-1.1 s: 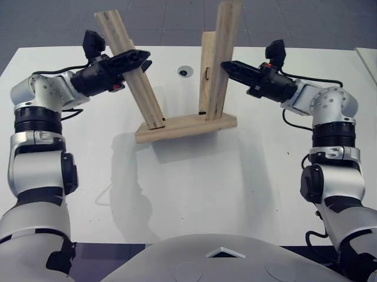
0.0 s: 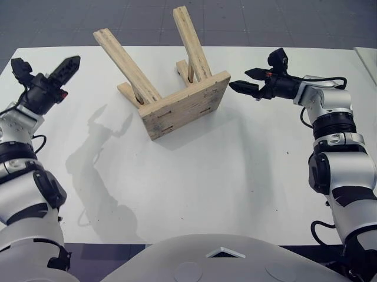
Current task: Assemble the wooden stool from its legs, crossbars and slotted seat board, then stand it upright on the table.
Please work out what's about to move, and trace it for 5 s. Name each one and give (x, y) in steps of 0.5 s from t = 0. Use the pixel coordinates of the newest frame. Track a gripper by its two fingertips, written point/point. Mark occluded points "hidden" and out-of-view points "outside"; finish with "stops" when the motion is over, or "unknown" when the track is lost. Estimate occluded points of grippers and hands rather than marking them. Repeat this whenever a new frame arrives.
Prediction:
wooden stool: (169, 86) (174, 83) (176, 82) (182, 86) (186, 93) (186, 100) (188, 77) (191, 55) (196, 36) (206, 35) (206, 36)
left gripper: (80, 56)/(77, 66) (140, 120)/(129, 103) (170, 139)/(156, 113) (165, 132)/(155, 108) (159, 131)/(152, 111) (158, 132)/(153, 119) (143, 64)/(139, 67) (127, 32)/(111, 39) (120, 18)/(92, 27) (145, 43)/(121, 53) (146, 62)/(120, 70)
right gripper: (229, 84)/(244, 72) (219, 100)/(233, 83) (211, 104)/(224, 83) (207, 121)/(220, 98) (210, 133)/(218, 113) (213, 132)/(218, 120) (230, 75)/(234, 78) (233, 32)/(235, 40) (233, 0)/(232, 11) (234, 10)/(231, 23) (235, 53)/(233, 63)

